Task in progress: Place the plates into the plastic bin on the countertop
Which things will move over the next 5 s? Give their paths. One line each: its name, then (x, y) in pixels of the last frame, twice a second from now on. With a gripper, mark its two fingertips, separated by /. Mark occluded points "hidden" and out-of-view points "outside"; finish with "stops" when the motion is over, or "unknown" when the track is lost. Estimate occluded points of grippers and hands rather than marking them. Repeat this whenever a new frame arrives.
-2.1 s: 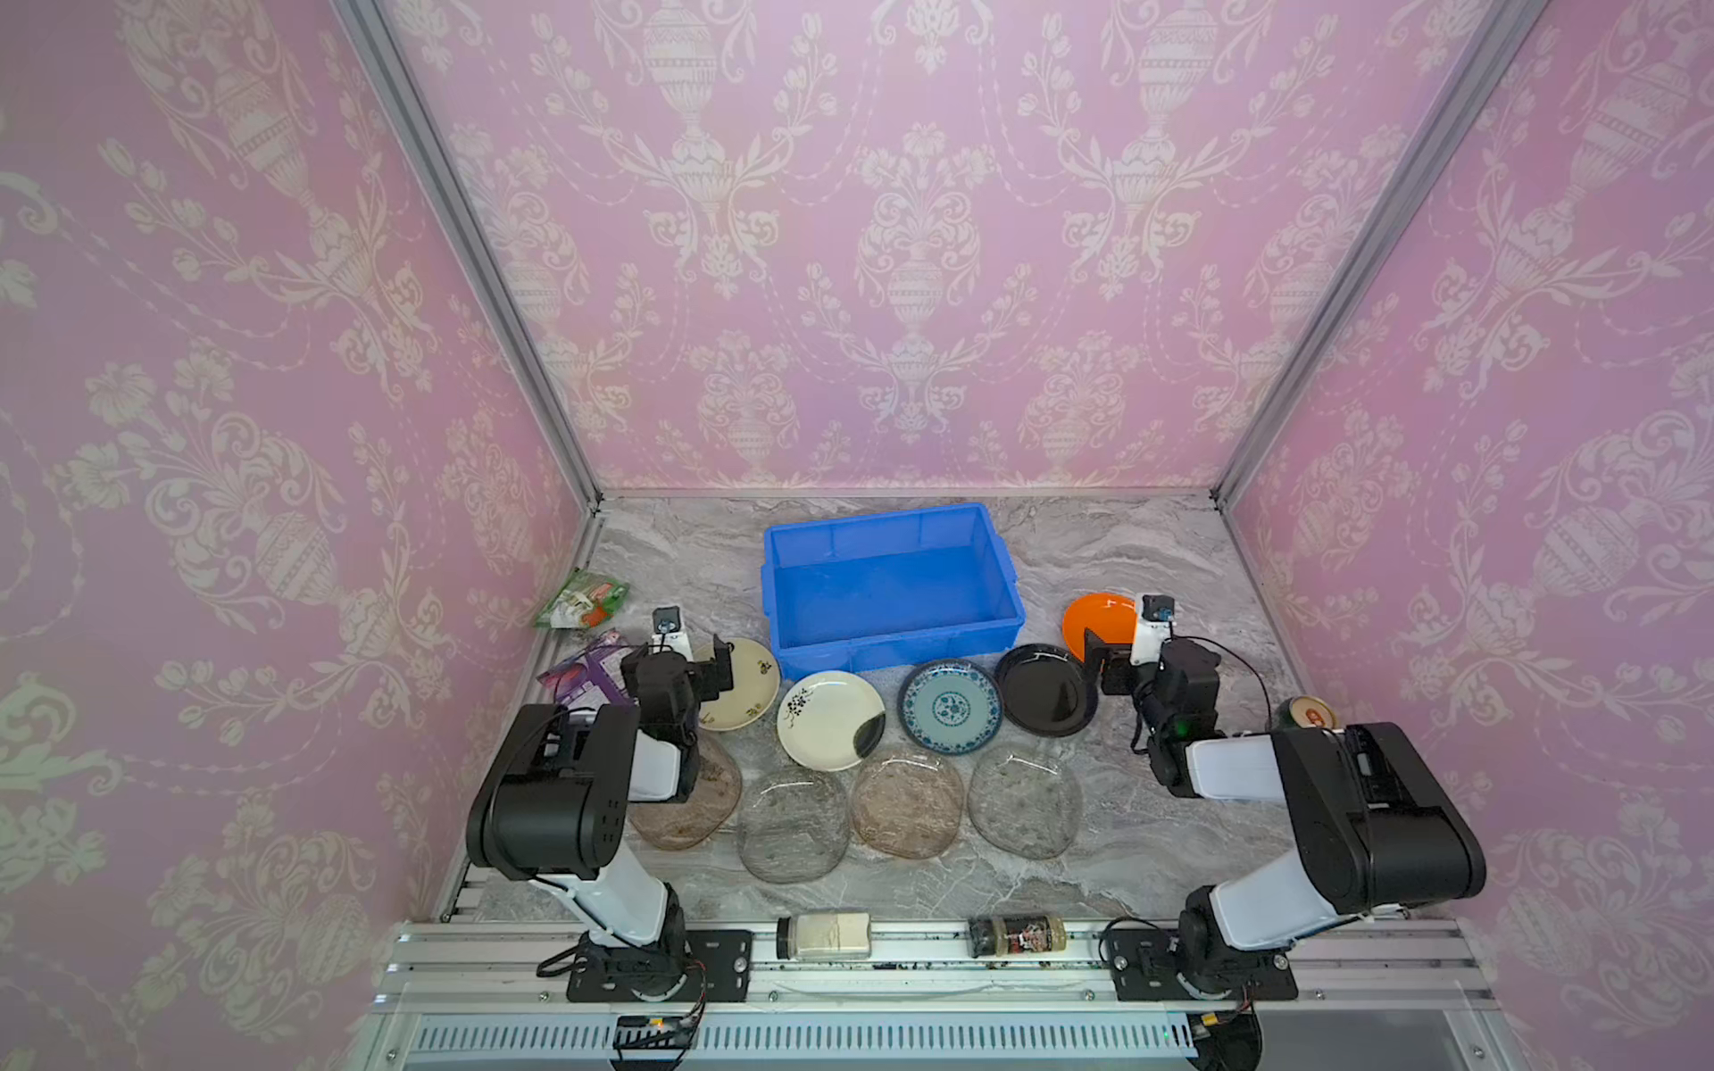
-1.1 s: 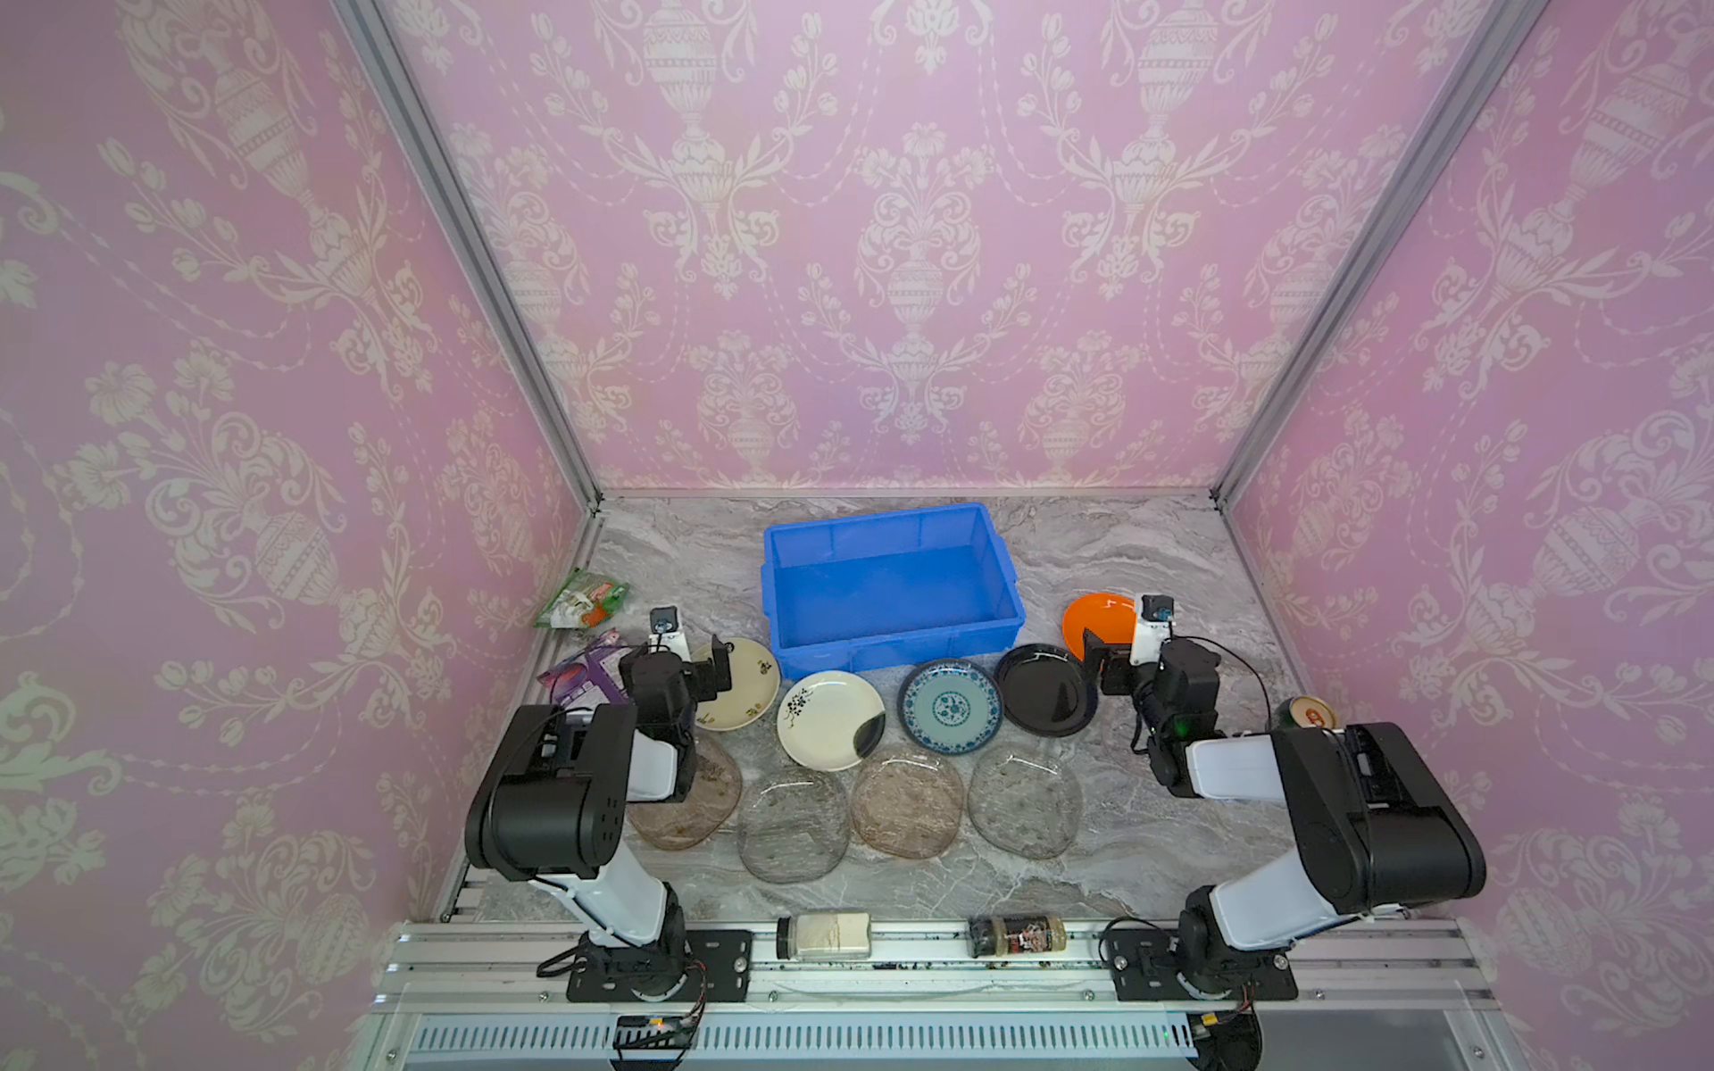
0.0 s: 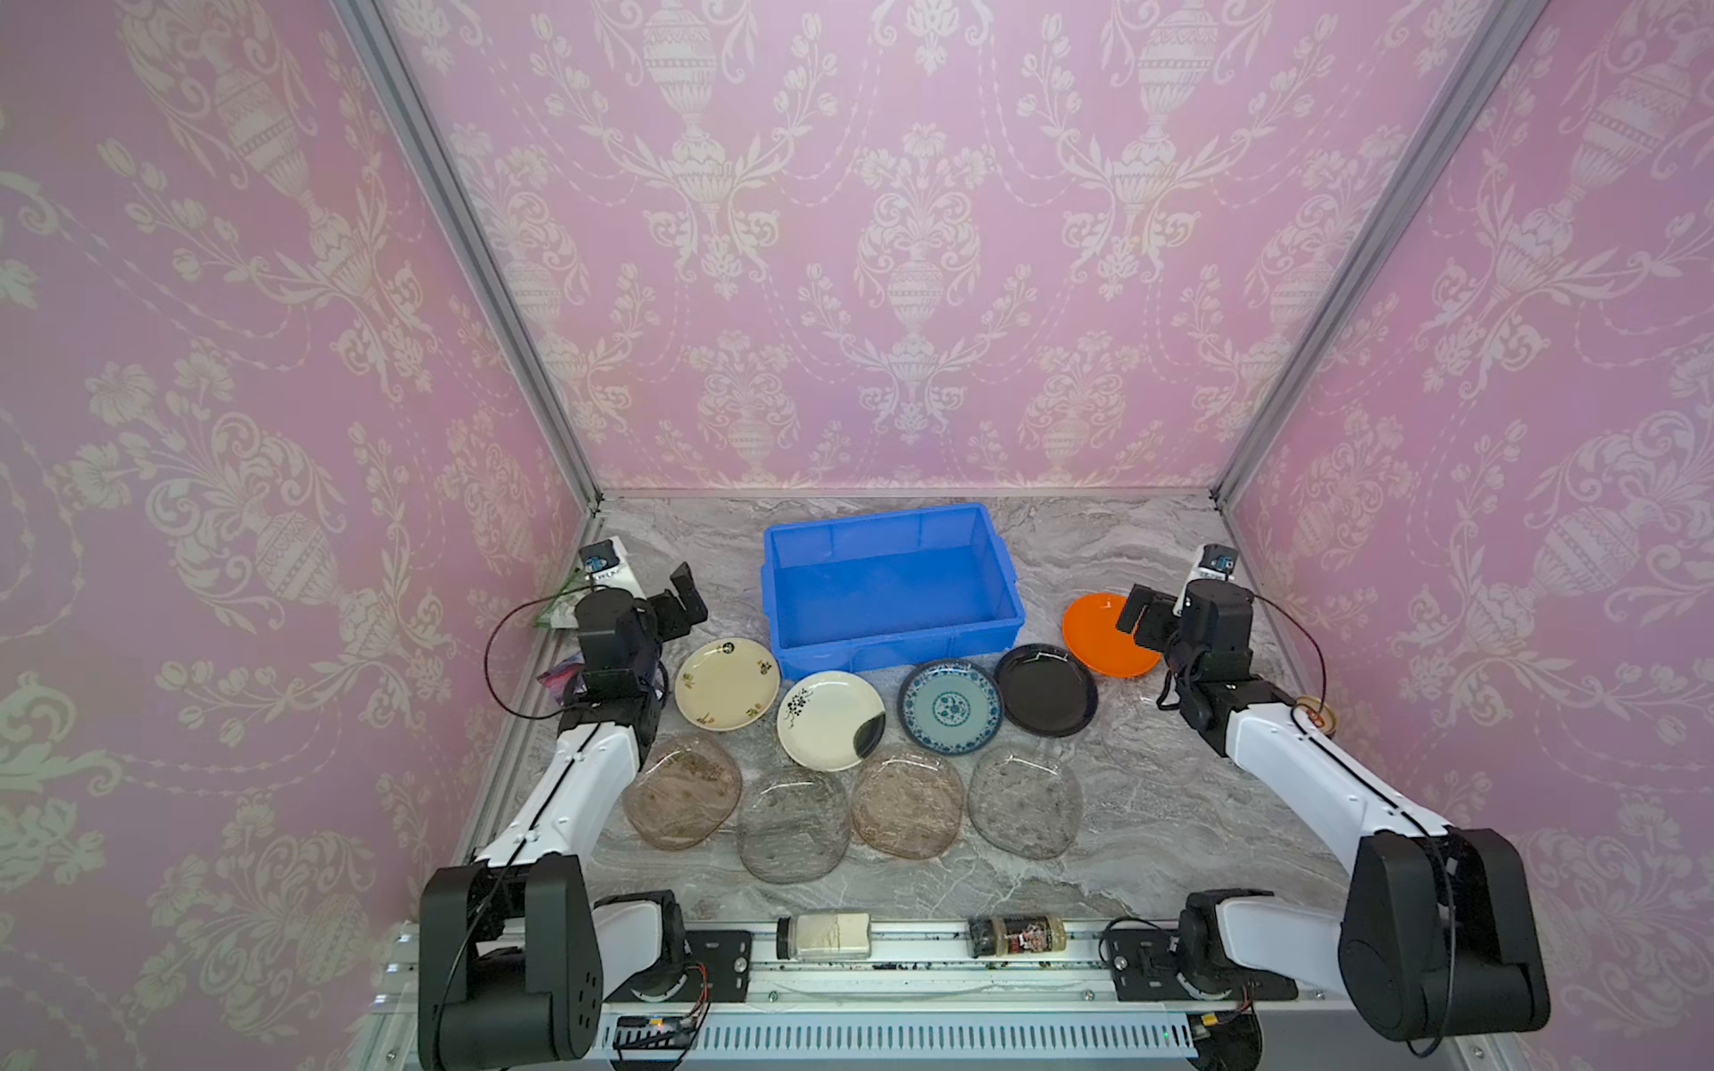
orange plate: (1111, 635) (1111, 635) (1111, 635) (1111, 635) (1111, 634) (1107, 631) (1112, 623) (1129, 585) (1011, 510) (873, 545) (832, 591)
robot's left gripper: (620, 590)/(686, 569) (645, 586)/(703, 558) (690, 571)/(738, 546) (710, 568)/(750, 542) (715, 578)/(753, 550) (717, 579)/(754, 551) (711, 585)/(749, 555) (700, 588)/(740, 555) (713, 581)/(756, 552) (723, 585)/(768, 559) (724, 590)/(769, 565)
robot's right gripper: (1137, 588)/(1205, 608) (1198, 600)/(1233, 627) (1181, 629)/(1199, 648) (1163, 647)/(1179, 665) (1149, 647)/(1160, 663) (1142, 644)/(1147, 652) (1141, 649)/(1142, 650) (1183, 613)/(1184, 615) (1077, 500)/(1079, 502) (900, 557)/(901, 557) (874, 586)/(876, 586)

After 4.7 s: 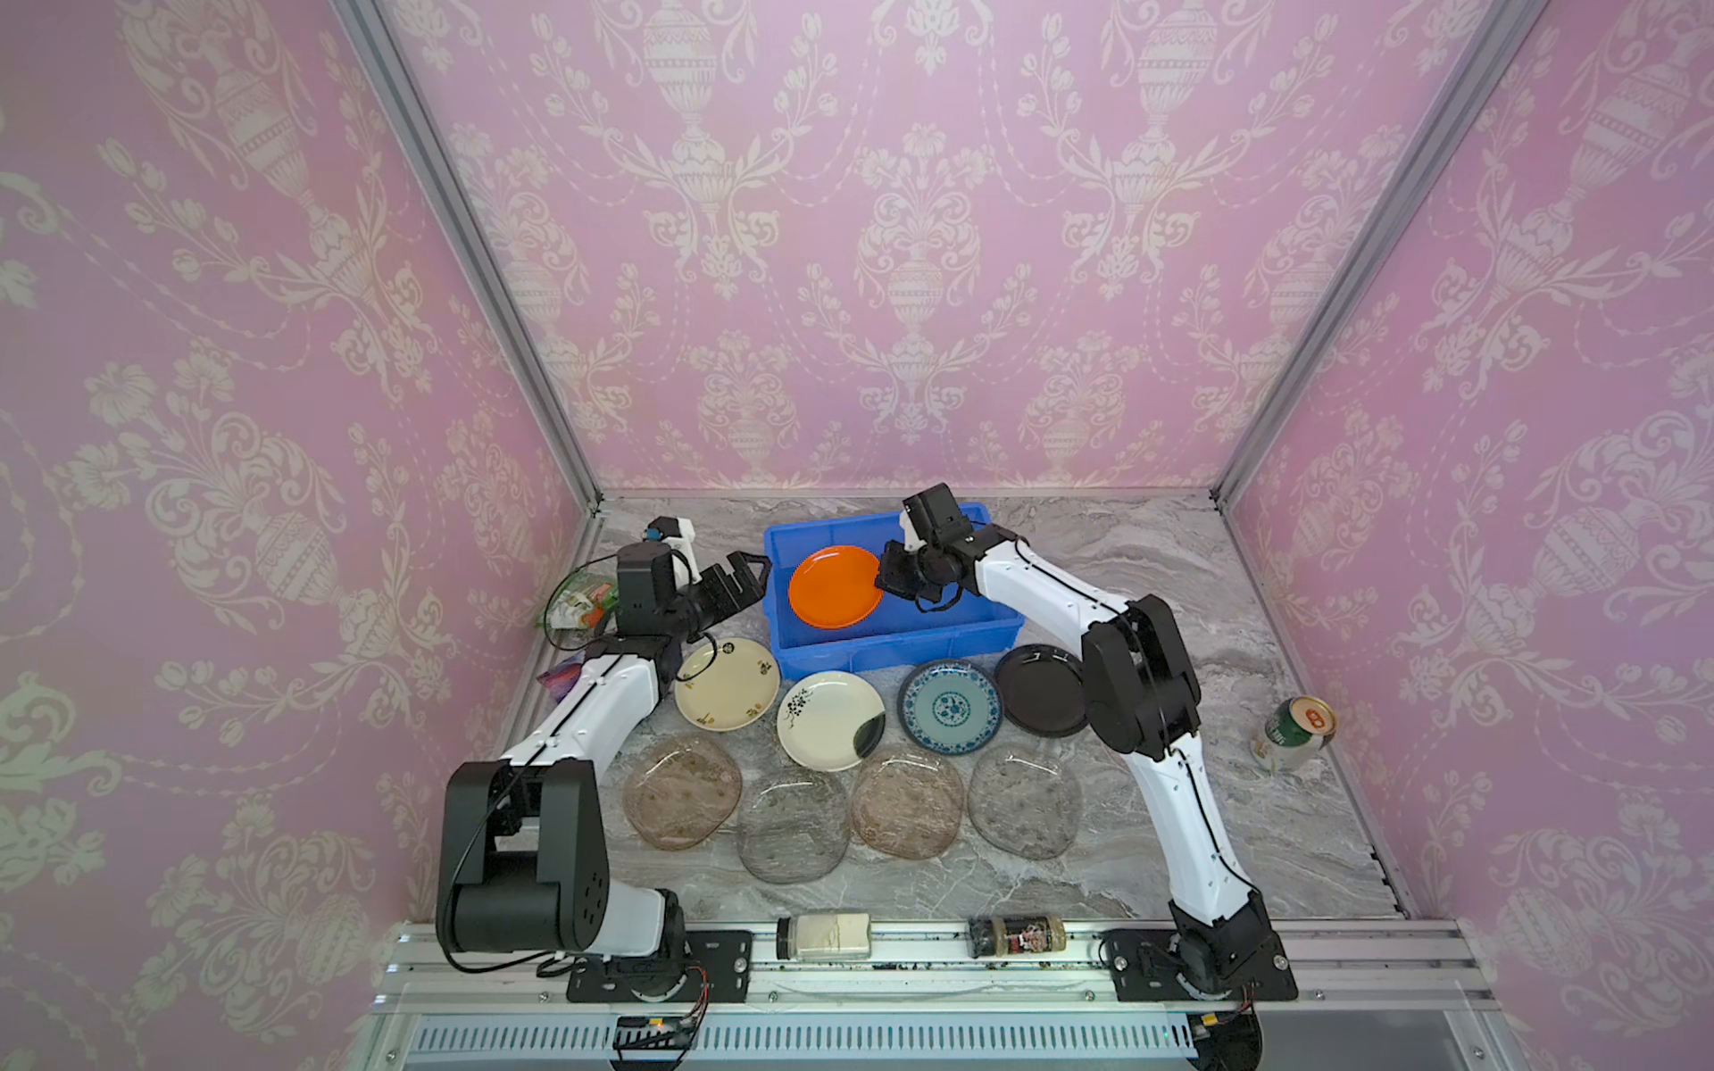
clear glass plate: (1138, 734) (1138, 734) (1138, 734) (1138, 734) (1138, 734) (1138, 734) (1138, 734) (1141, 729) (1158, 708) (1149, 670) (1022, 614)
robot's left gripper: (723, 588)/(768, 562) (725, 594)/(770, 568) (729, 597)/(778, 573) (756, 559)/(818, 550) (832, 565)/(890, 567) (842, 576)/(898, 577) (845, 574)/(900, 575) (843, 572)/(899, 573) (845, 576)/(900, 575) (858, 579)/(910, 580) (889, 588)/(930, 591)
robot's right gripper: (879, 579)/(881, 580) (871, 590)/(872, 590) (865, 580)/(880, 585) (1024, 532)/(1041, 539) (1183, 718)/(1192, 729) (1165, 773)/(1171, 790) (1161, 775)/(1167, 793) (1164, 770)/(1167, 780) (1170, 773)/(1171, 773) (1209, 710)/(1210, 711) (1062, 627)/(1062, 627)

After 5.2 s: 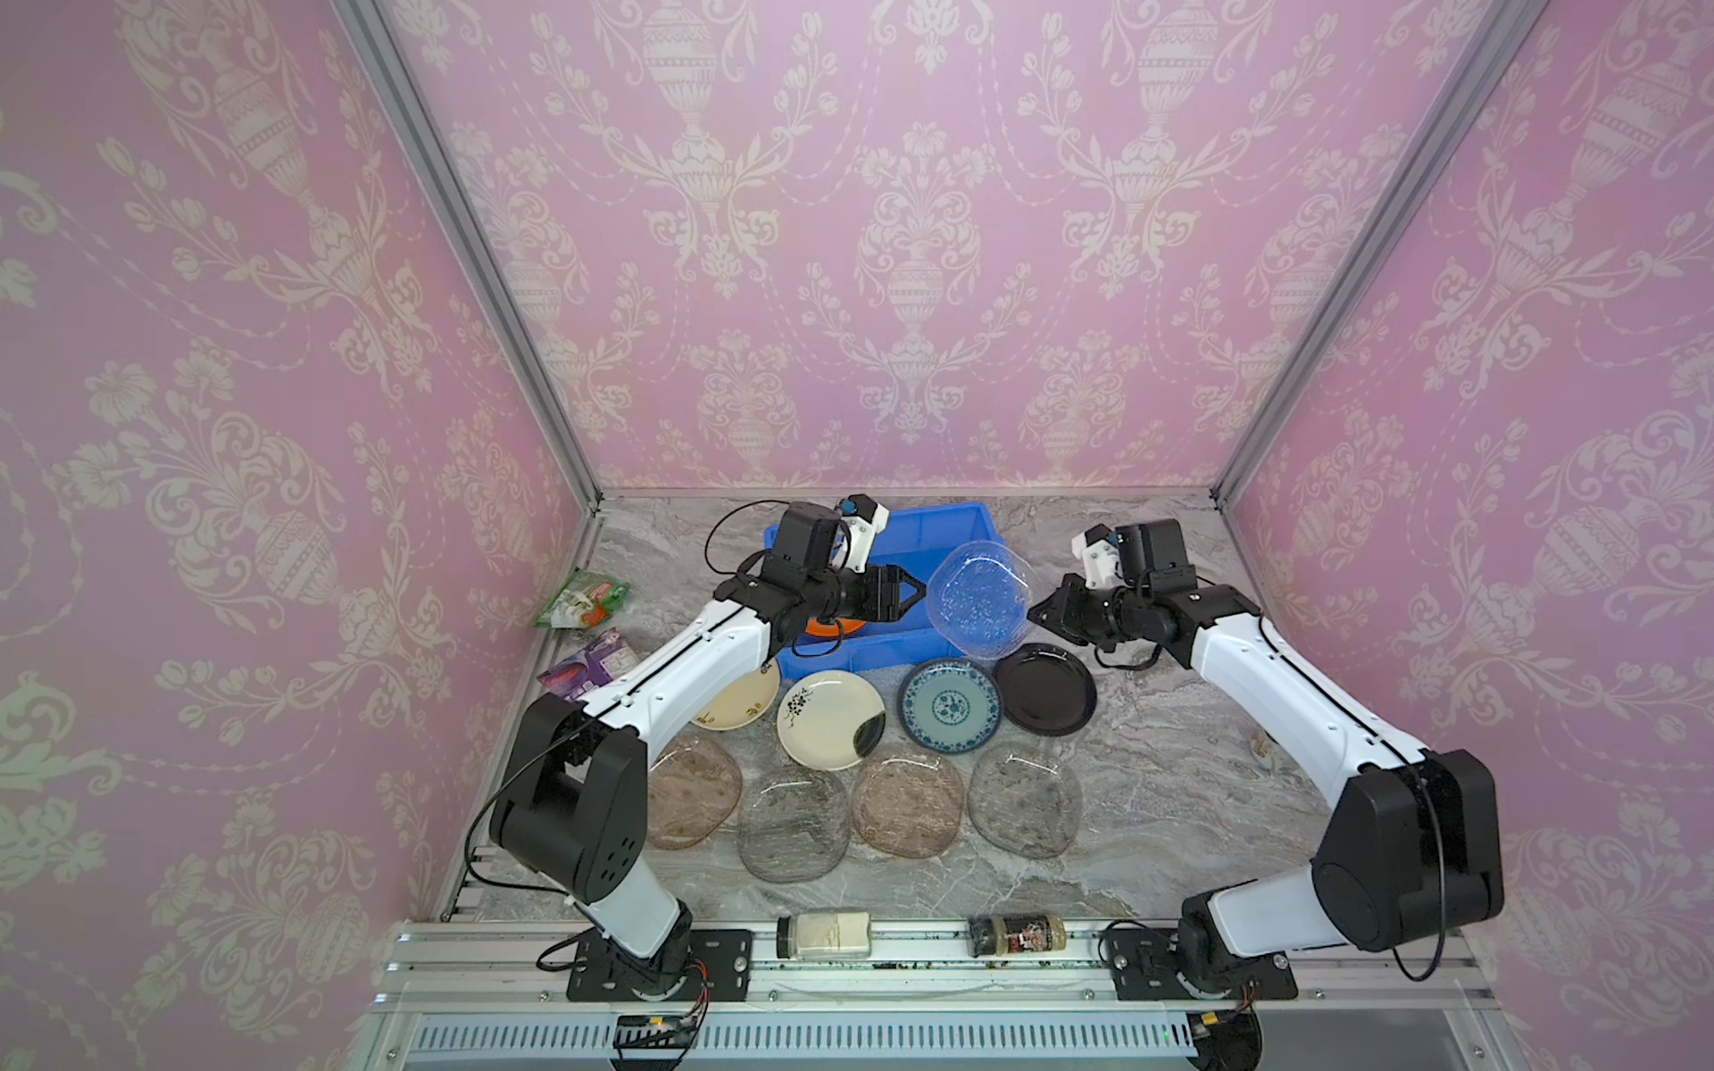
clear glass plate: (977, 597) (951, 605) (944, 610) (936, 613) (941, 569) (942, 558) (935, 558) (935, 568) stops
robot's left gripper: (894, 589)/(924, 592) (899, 603)/(917, 604) (892, 603)/(905, 603) (896, 603)/(898, 604) (890, 561)/(892, 561) (897, 568)/(899, 567) (891, 568)/(893, 568) (893, 569)/(897, 567) (893, 568)/(903, 562) (864, 559)/(916, 540) (835, 486)/(892, 463)
robot's right gripper: (1032, 615)/(1032, 615) (997, 619)/(998, 619) (989, 625)/(989, 625) (985, 622)/(994, 625) (1066, 591)/(1085, 602) (1081, 582)/(1097, 596) (1087, 580)/(1101, 595) (1088, 570)/(1100, 586) (1086, 570)/(1099, 585) (1087, 573)/(1099, 587) (1091, 654)/(1106, 666)

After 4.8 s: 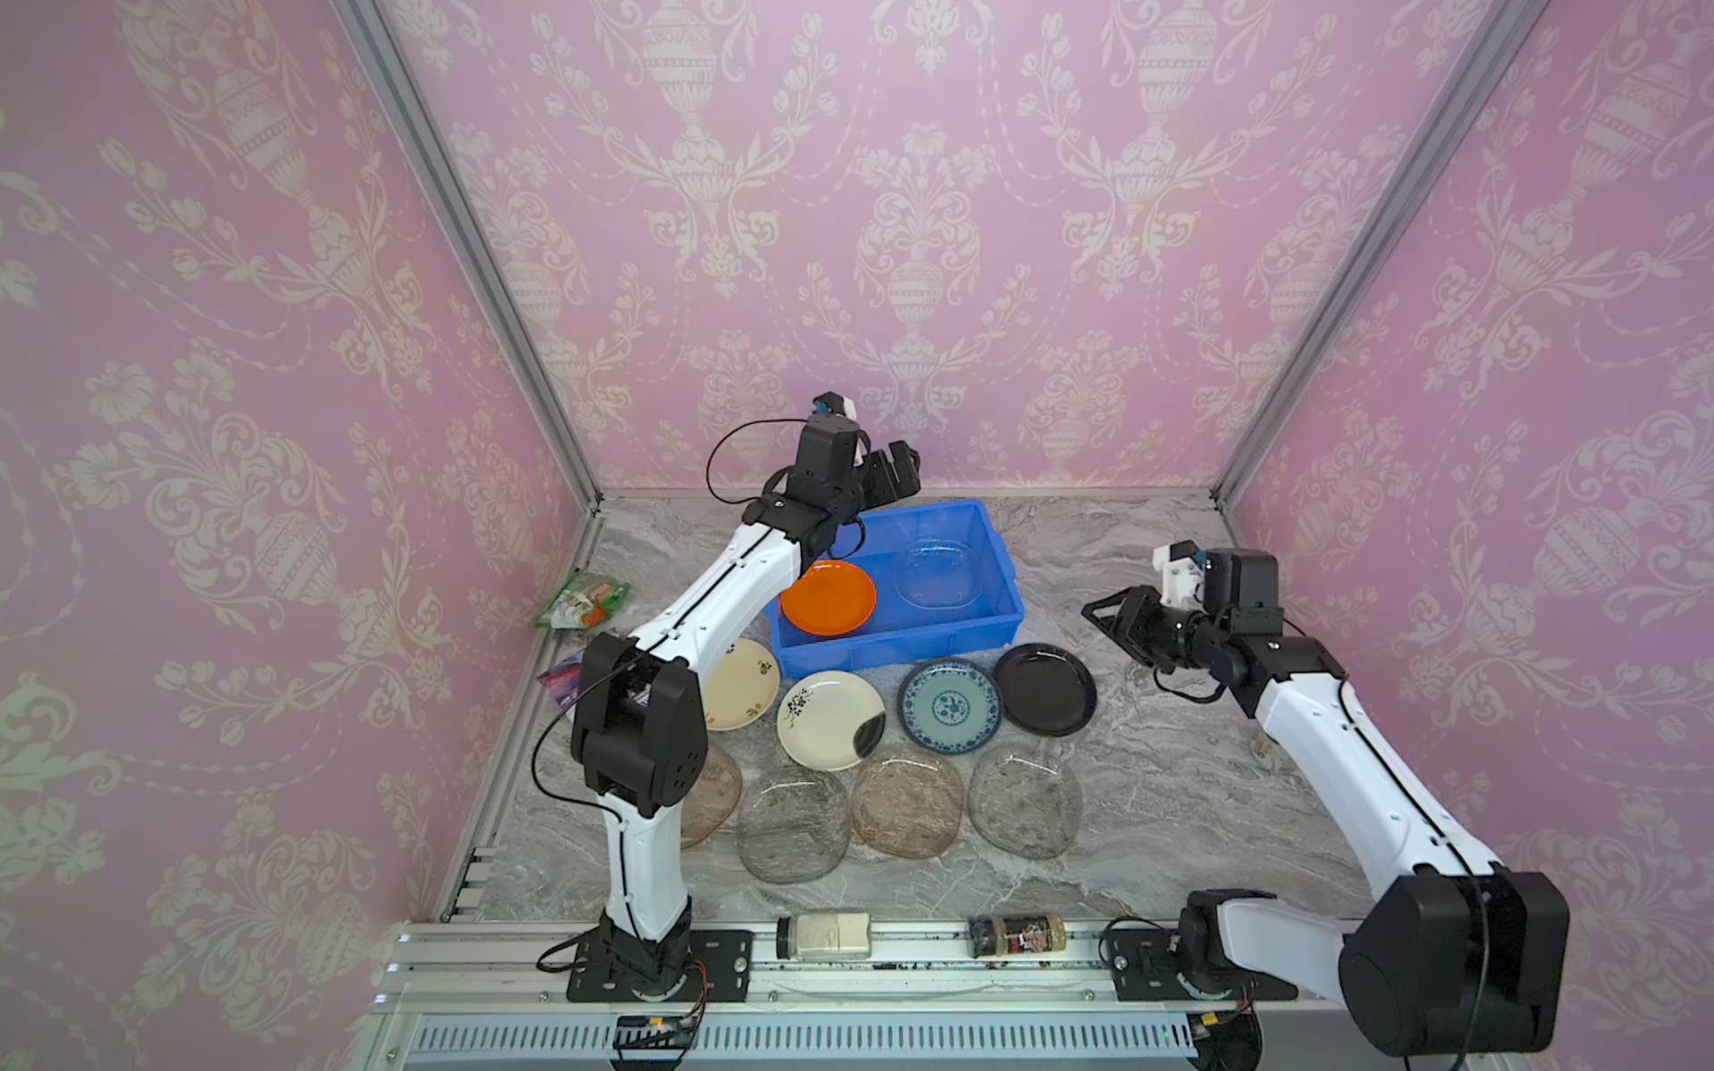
smoky gray glass plate: (1023, 801) (1023, 801) (1023, 801) (1023, 801) (1026, 790) (1036, 742) (1027, 679) (1003, 635) (977, 605) (960, 589) (942, 570)
robot's left gripper: (856, 478)/(913, 459) (816, 515)/(877, 497) (852, 581)/(914, 578) (868, 589)/(927, 586) (869, 590)/(928, 587) (871, 589)/(929, 590) (877, 580)/(931, 584) (883, 587)/(928, 590) (899, 584)/(930, 586) (917, 581)/(918, 581) (895, 565)/(897, 565)
robot's right gripper: (1085, 609)/(1099, 621) (1095, 752)/(1110, 764) (1080, 803)/(1094, 813) (1068, 799)/(1080, 809) (1073, 804)/(1073, 804) (1090, 774)/(1090, 774) (1078, 676)/(1078, 677) (1053, 635)/(1053, 636) (1021, 598)/(1021, 598) (1010, 594)/(1010, 595) (1037, 560)/(1052, 571)

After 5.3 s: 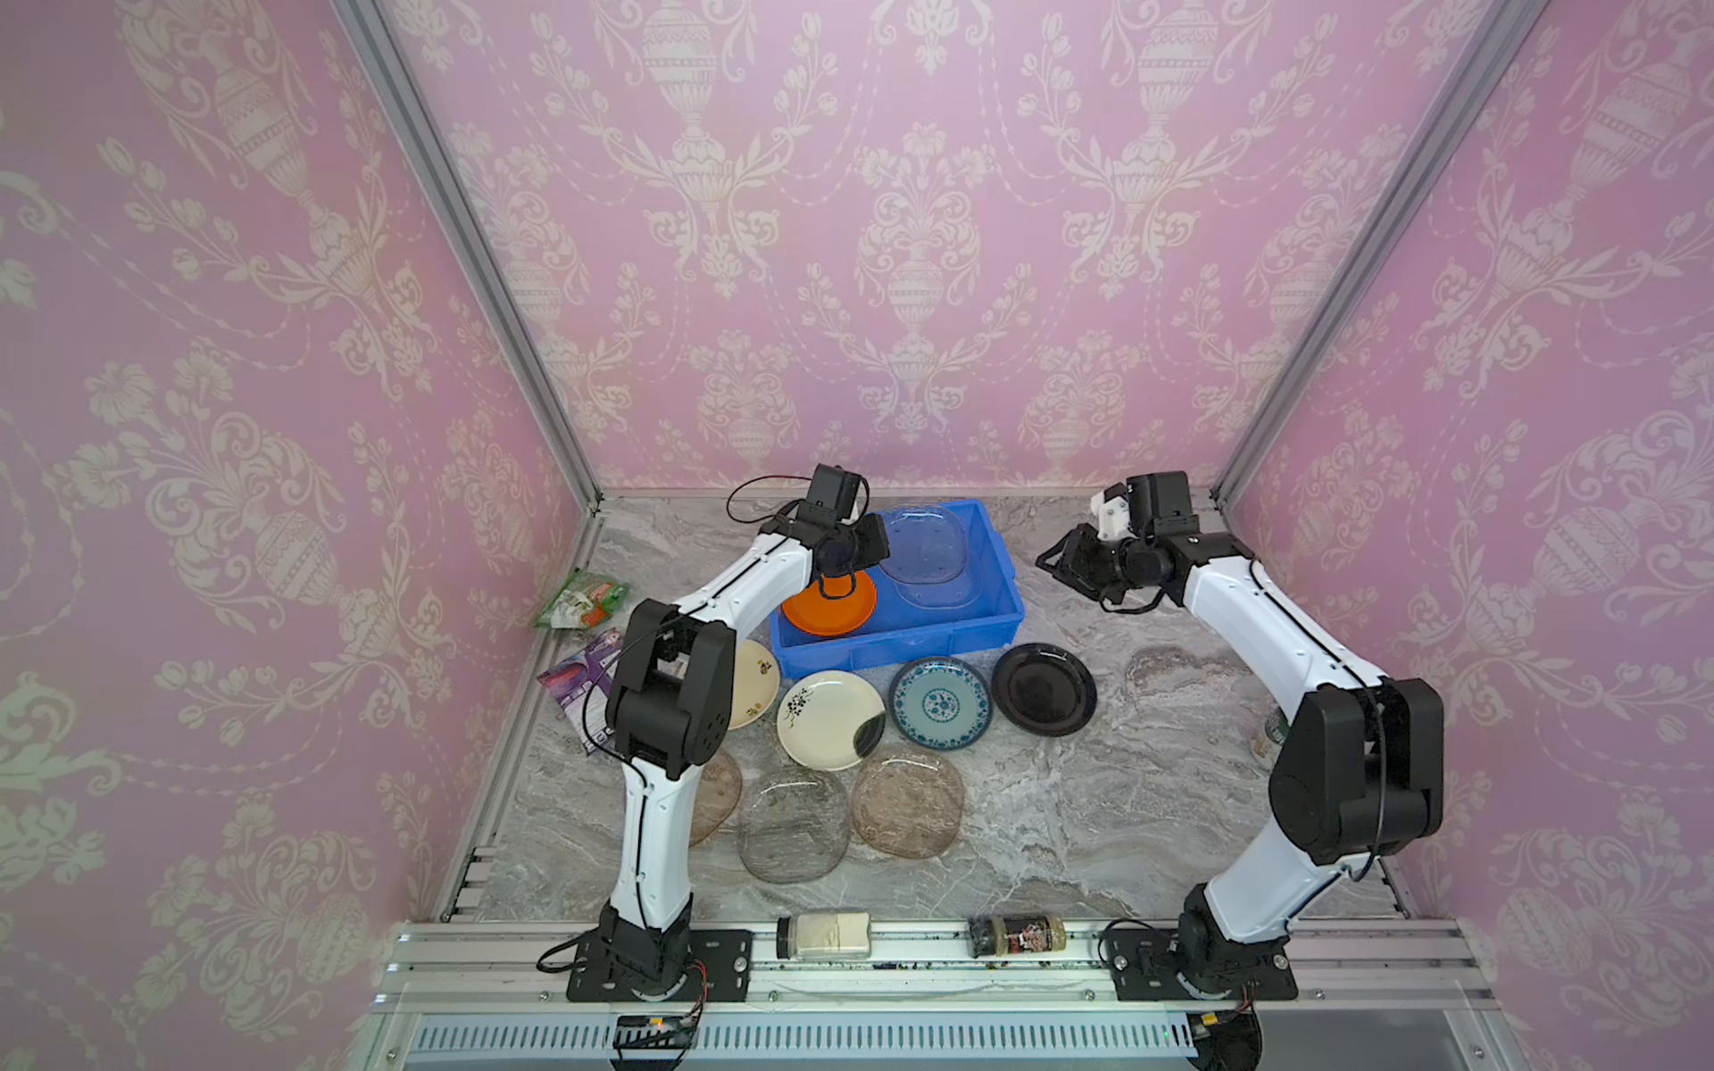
robot's left gripper: (878, 548)/(880, 547) (888, 547)/(889, 546) (898, 568)/(900, 567) (888, 564)/(913, 555) (867, 512)/(926, 502) (828, 569)/(889, 556) (817, 637)/(876, 626) (821, 619)/(880, 609) (832, 608)/(889, 599) stops
robot's right gripper: (1040, 561)/(1055, 572) (1037, 579)/(1051, 590) (1040, 591)/(1054, 603) (1042, 589)/(1055, 601) (1045, 599)/(1058, 610) (994, 682)/(1008, 689) (1041, 737)/(1060, 747) (1091, 717)/(1101, 730) (1083, 716)/(1093, 727) (1073, 707)/(1079, 715) (1086, 722)/(1087, 723)

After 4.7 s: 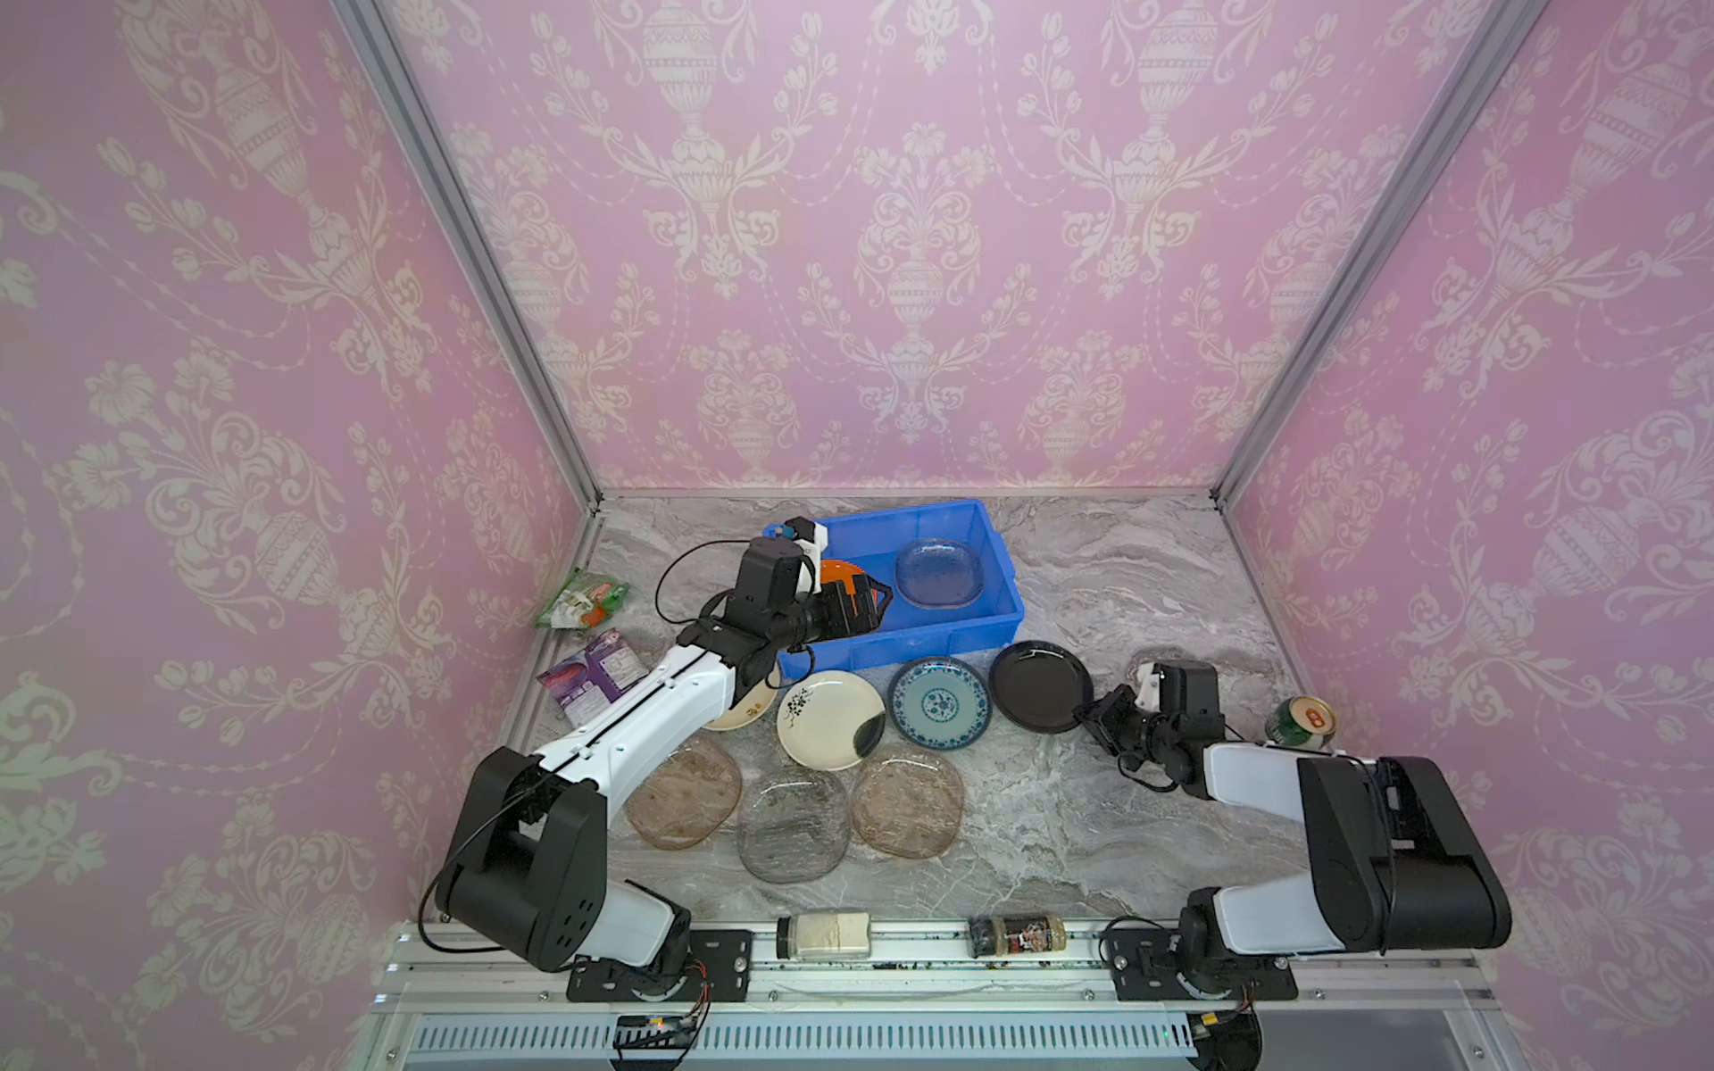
black plate: (1039, 685) (1066, 674) (1056, 594) (947, 545) (852, 570) (828, 581) (828, 585) stops
robot's left gripper: (835, 605)/(889, 594) (832, 604)/(885, 592) (804, 593)/(856, 577) (787, 588)/(840, 570) (785, 587)/(838, 570) (783, 588)/(836, 571) stops
robot's right gripper: (1075, 711)/(1078, 715) (1097, 722)/(1098, 724) (1138, 625)/(1139, 626) (975, 527)/(976, 528) (894, 576)/(895, 576) (865, 583)/(866, 584) (863, 588)/(864, 589) (856, 585)/(864, 588) (862, 590)/(876, 595) stops

